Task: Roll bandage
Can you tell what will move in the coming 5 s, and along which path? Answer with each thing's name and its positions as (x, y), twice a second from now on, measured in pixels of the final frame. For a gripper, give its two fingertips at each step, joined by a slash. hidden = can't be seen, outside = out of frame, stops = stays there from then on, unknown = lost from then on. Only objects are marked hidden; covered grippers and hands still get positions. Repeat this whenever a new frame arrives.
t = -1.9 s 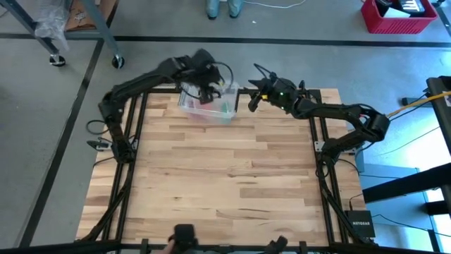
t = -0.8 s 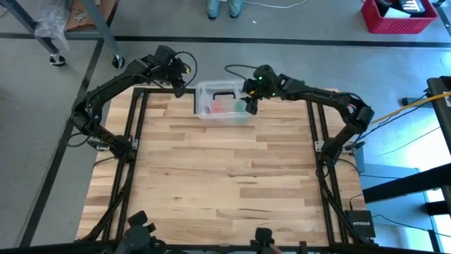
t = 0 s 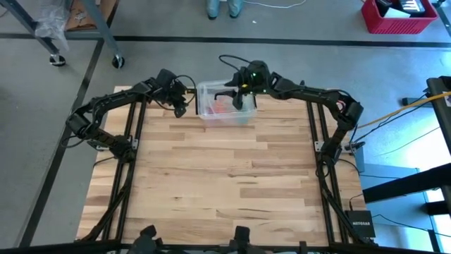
robot's left gripper: (186, 101)/(188, 105) (187, 101)/(189, 106) (191, 102)/(193, 107) (195, 105)/(197, 110) (192, 101)/(194, 107) (193, 100)/(195, 106) (186, 106)/(189, 111) (195, 101)/(198, 106) (194, 101)/(197, 107) (197, 102)/(200, 107) (193, 100)/(196, 105)
robot's right gripper: (222, 93)/(224, 86) (227, 109)/(227, 103) (217, 98)/(218, 91) (213, 104)/(214, 97) (212, 107)/(213, 100) stops

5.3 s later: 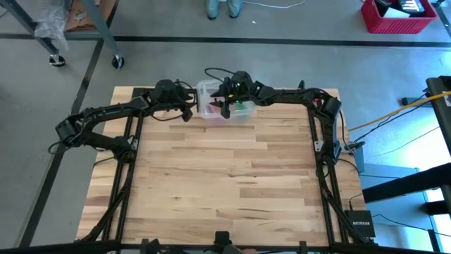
robot's left gripper: (195, 99)/(198, 104) (201, 94)/(204, 100) (194, 86)/(196, 92) (203, 127)/(203, 134) (200, 111)/(202, 117) (196, 111)/(199, 117) (190, 118)/(191, 120) (181, 131)/(181, 132) (178, 132)/(178, 133) (174, 132)/(174, 132) (174, 131)/(174, 131)
robot's right gripper: (211, 110)/(212, 103) (210, 110)/(211, 103) (214, 93)/(216, 86) (236, 132)/(235, 125) (225, 120)/(226, 112) (224, 122)/(225, 114) (248, 123)/(248, 119) (267, 130)/(267, 128) (274, 132)/(274, 132) (275, 133)/(275, 132) (277, 134)/(277, 133)

